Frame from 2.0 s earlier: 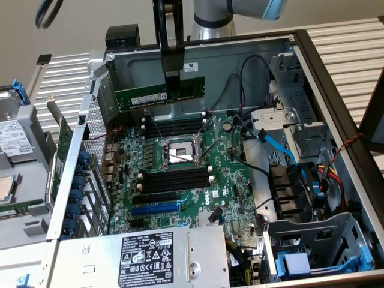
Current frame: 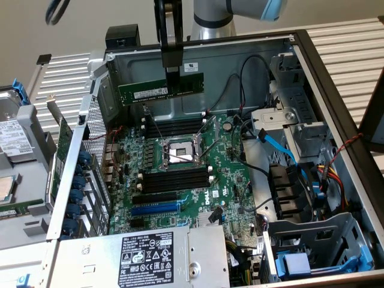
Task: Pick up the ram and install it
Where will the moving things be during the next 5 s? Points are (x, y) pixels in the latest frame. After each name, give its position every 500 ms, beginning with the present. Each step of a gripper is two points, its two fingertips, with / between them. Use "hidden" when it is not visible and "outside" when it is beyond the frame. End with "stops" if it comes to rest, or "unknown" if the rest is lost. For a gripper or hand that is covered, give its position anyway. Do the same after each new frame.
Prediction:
green RAM stick: (162, 89) (162, 87) (163, 84) (163, 83) (163, 82) (163, 81) (163, 81) (163, 82) (163, 86) (164, 89) (165, 95)
black robot gripper: (173, 94)/(173, 91) (173, 92)/(173, 89) (173, 89)/(173, 86) (173, 87)/(173, 84) (173, 86)/(173, 83) (173, 85)/(173, 83) (173, 85)/(173, 83) (174, 86)/(174, 84) (174, 90)/(174, 88) (175, 94)/(175, 92) (176, 100)/(176, 98)

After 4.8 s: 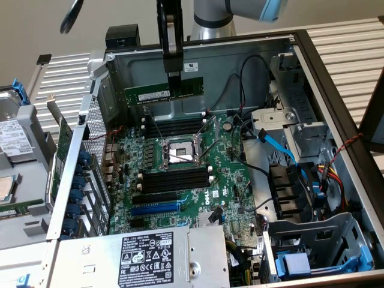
green RAM stick: (164, 92) (166, 100) (167, 108) (168, 114) (169, 120) (169, 126) (170, 130) (171, 134) stops
black robot gripper: (175, 97)/(175, 94) (176, 105)/(176, 102) (177, 112)/(177, 110) (178, 118)/(178, 116) (179, 124)/(179, 121) (180, 129)/(180, 127) (180, 133)/(180, 131) (181, 137)/(181, 135) (181, 138)/(181, 135) stops

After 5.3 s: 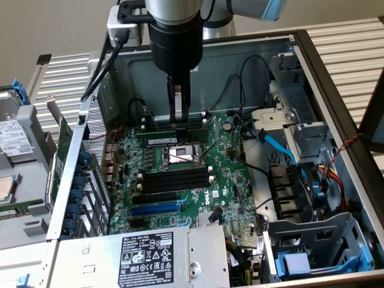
green RAM stick: (172, 139) (173, 144) (174, 150) (174, 156) (175, 161) (176, 166) (176, 167) (175, 168) (174, 170) stops
black robot gripper: (182, 142)/(182, 139) (183, 147)/(183, 145) (183, 153)/(183, 150) (184, 158)/(184, 156) (184, 163)/(184, 161) (185, 167)/(185, 165) (185, 168)/(185, 166) (184, 170)/(184, 167) (183, 172)/(183, 170) stops

